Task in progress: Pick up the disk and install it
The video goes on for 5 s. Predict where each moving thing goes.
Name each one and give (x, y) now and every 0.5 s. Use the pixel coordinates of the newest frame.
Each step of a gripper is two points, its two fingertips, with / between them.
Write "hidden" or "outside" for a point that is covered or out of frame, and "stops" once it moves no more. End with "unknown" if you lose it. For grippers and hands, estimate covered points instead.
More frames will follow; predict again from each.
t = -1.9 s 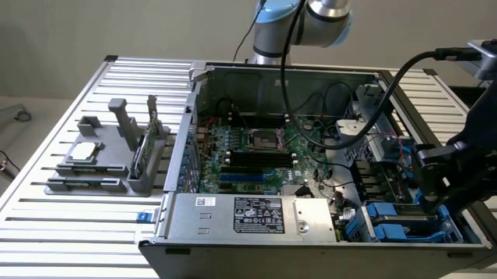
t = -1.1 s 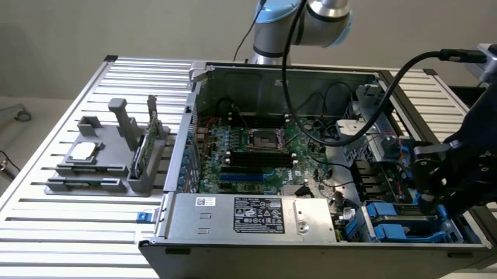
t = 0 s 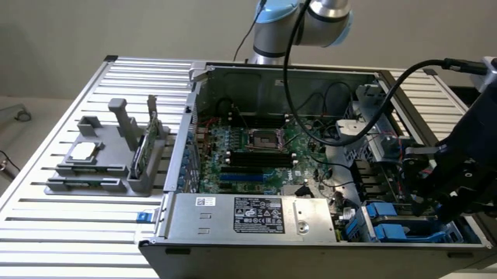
gripper: (433, 219)/(410, 212) (431, 220)/(408, 212) (430, 219)/(408, 210) (428, 216)/(408, 208) (424, 213)/(411, 207) (425, 210)/(411, 204) (425, 206)/(412, 199) (424, 201)/(412, 195) (425, 201)/(413, 193) stops

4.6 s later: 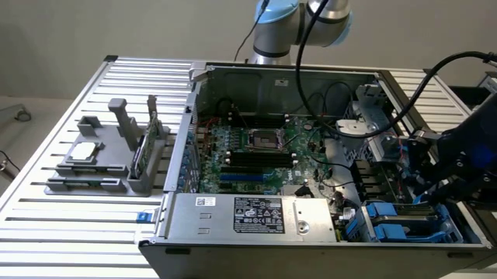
gripper: (427, 201)/(414, 193) (429, 200)/(417, 192) (431, 200)/(419, 192) (434, 201)/(422, 193) (436, 202)/(425, 194) (438, 203)/(427, 194) (439, 204)/(428, 195) (438, 204)/(427, 195) (437, 204)/(426, 196) (433, 203)/(422, 194) (431, 200)/(420, 191)

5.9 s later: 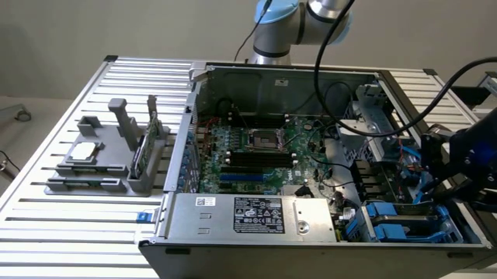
gripper: (433, 200)/(422, 191) (432, 199)/(422, 191) (432, 199)/(422, 191) (431, 200)/(420, 192) (430, 200)/(420, 192) (428, 199)/(420, 193) (425, 196)/(422, 193) (423, 195)/(419, 192) (416, 193)/(413, 190) (411, 192)/(407, 189) (410, 189)/(406, 186)

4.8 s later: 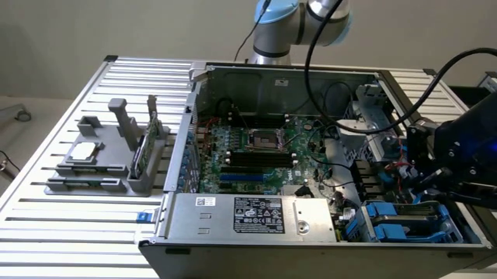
gripper: (411, 190)/(407, 187) (409, 189)/(405, 186) (410, 189)/(406, 186) (412, 192)/(408, 188) (414, 196)/(411, 193) (416, 199)/(413, 195) (418, 201)/(415, 197) stops

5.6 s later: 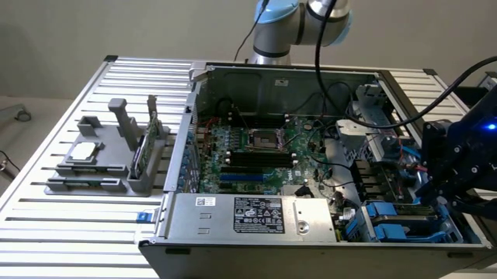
gripper: (421, 203)/(419, 199) (422, 204)/(420, 200) (421, 207)/(419, 203) (417, 208)/(415, 204) (412, 208)/(410, 204) (409, 204)/(408, 200) (412, 205)/(410, 201) stops

